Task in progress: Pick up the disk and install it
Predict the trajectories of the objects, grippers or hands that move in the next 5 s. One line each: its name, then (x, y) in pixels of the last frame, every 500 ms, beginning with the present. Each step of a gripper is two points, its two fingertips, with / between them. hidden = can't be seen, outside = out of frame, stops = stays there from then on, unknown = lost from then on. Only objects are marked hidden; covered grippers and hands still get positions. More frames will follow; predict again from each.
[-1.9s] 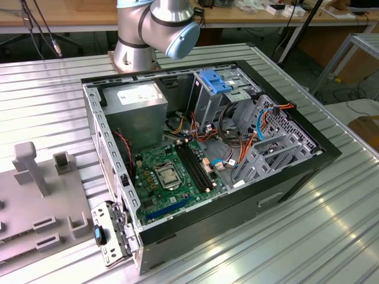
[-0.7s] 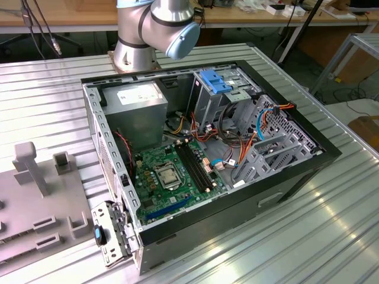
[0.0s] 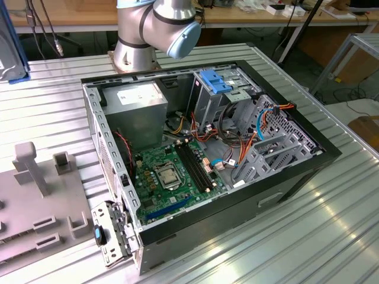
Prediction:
hard disk in blue caddy: (0, 33) (13, 33) (36, 32) (55, 31) (70, 32) (84, 34) (98, 36) (112, 36) (126, 37) (141, 39) (159, 40)
gripper: outside outside outside outside outside outside/(63, 3) outside/(79, 6) outside/(98, 8) (105, 2)/(111, 12) (118, 6)/(124, 15) (141, 9)/(148, 18)

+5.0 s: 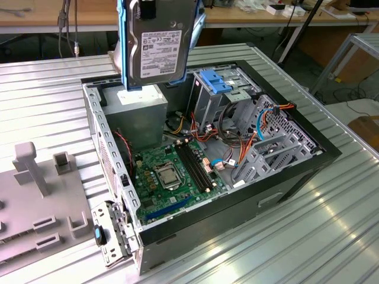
hard disk in blue caddy: (159, 40) (166, 45) (178, 49) (194, 53) (200, 58) (204, 62) (205, 62) (210, 62) (216, 61) (225, 64) (234, 68)
gripper: (141, 9)/(148, 18) (150, 15)/(158, 25) (163, 21)/(171, 31) (180, 25)/(189, 35) (188, 33)/(198, 44) (190, 35)/(200, 46) (190, 35)/(200, 45) (191, 35)/(201, 45) (204, 34)/(214, 45) (214, 39)/(225, 49) (226, 42)/(236, 52)

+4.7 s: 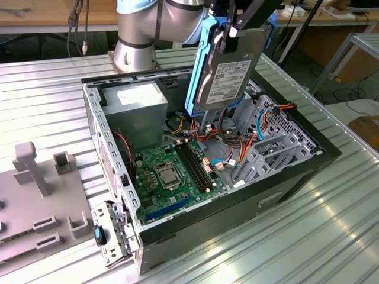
hard disk in blue caddy: (229, 66) (237, 70) (247, 75) (259, 80) (265, 83) (270, 86) (275, 89) (280, 92) (285, 97) (290, 102) (293, 105)
gripper: (217, 40)/(228, 50) (228, 44)/(239, 54) (240, 54)/(251, 64) (253, 57)/(265, 67) (260, 61)/(272, 72) (267, 65)/(278, 75) (275, 66)/(286, 77) (279, 69)/(291, 80) (287, 78)/(299, 89) (290, 80)/(302, 91) (295, 82)/(308, 93)

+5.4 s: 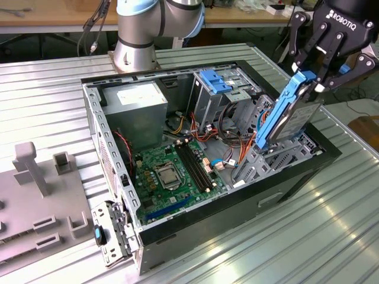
hard disk in blue caddy: (297, 109) (298, 112) (298, 114) (296, 116) (296, 117) stops
gripper: (296, 87)/(309, 98) (299, 90)/(311, 101) (297, 93)/(309, 104) (296, 95)/(307, 106) (296, 97)/(307, 107) (294, 99)/(305, 109) (292, 100)/(303, 111) (290, 101)/(301, 111) (291, 99)/(302, 110) (292, 99)/(303, 109) (294, 98)/(305, 109)

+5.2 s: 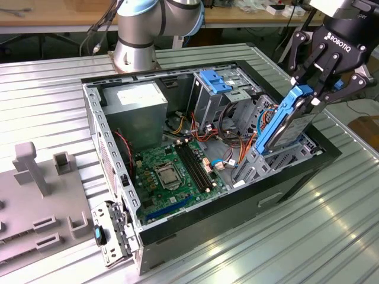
hard disk in blue caddy: (294, 118) (292, 121) (291, 123) (291, 124) (289, 126) (287, 129) (284, 133) (278, 141) (273, 149) (268, 158) (266, 159)
gripper: (294, 98)/(305, 109) (290, 104)/(301, 115) (290, 104)/(300, 115) (289, 106)/(300, 116) (287, 109)/(298, 119) (285, 112)/(295, 123) (283, 115)/(293, 126) (283, 116)/(293, 126) (280, 119)/(290, 130) (280, 119)/(291, 131) (278, 117)/(293, 132)

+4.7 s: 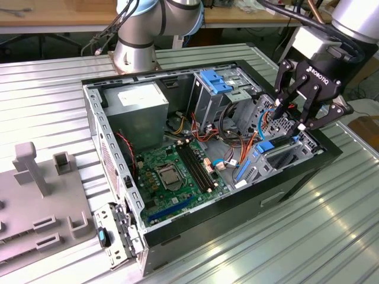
gripper: (278, 117)/(292, 133) (280, 114)/(294, 130) (281, 115)/(294, 129) (286, 122)/(287, 123) (287, 122)/(287, 122) (287, 122)/(287, 122) (287, 122)/(287, 122) (287, 122)/(288, 122) (288, 122)/(288, 122) (296, 119)/(297, 119) (299, 116)/(299, 116)

